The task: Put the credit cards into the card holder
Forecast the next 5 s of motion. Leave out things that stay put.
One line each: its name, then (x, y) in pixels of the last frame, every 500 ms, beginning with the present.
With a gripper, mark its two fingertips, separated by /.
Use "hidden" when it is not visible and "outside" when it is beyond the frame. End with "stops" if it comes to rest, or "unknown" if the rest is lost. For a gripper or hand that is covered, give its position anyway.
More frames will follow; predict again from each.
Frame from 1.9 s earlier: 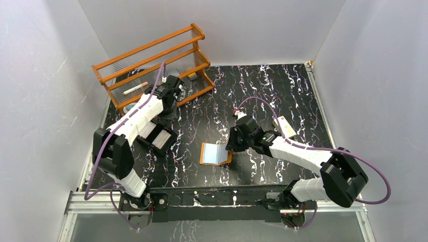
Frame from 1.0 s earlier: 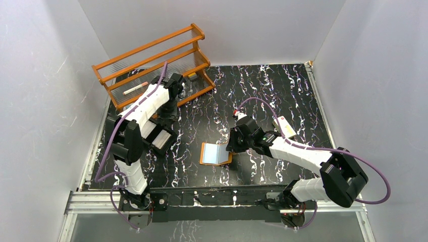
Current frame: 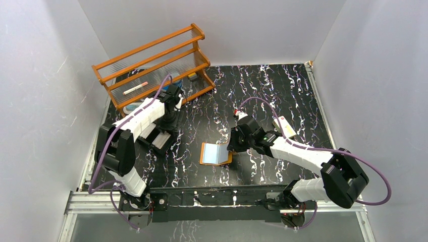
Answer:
black card box: (156, 136) (156, 136) (156, 136) (156, 136) (156, 136) (157, 136) (168, 136) (173, 136) stops
robot's left gripper: (163, 133)/(173, 134) (162, 134)/(174, 137) (161, 122)/(170, 119) (161, 124)/(166, 120) (161, 126)/(165, 123) (168, 127)/(169, 126) (182, 129)/(183, 128) (185, 123)/(192, 120) (169, 119)/(177, 124) (163, 120)/(174, 136) (164, 116)/(175, 132)

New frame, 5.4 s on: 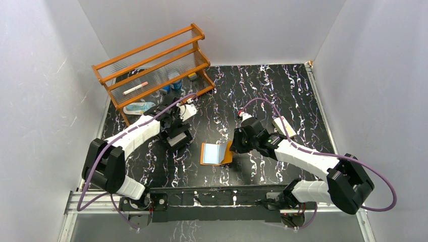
robot's left gripper: (162, 115)/(172, 131) (159, 114)/(169, 130) (160, 114)/(168, 128) (160, 113)/(168, 128) (160, 114)/(169, 129) (159, 114)/(168, 130) (159, 118)/(166, 130) (160, 123)/(163, 128) (162, 120)/(163, 121) (159, 116)/(166, 129) (164, 117)/(166, 122)

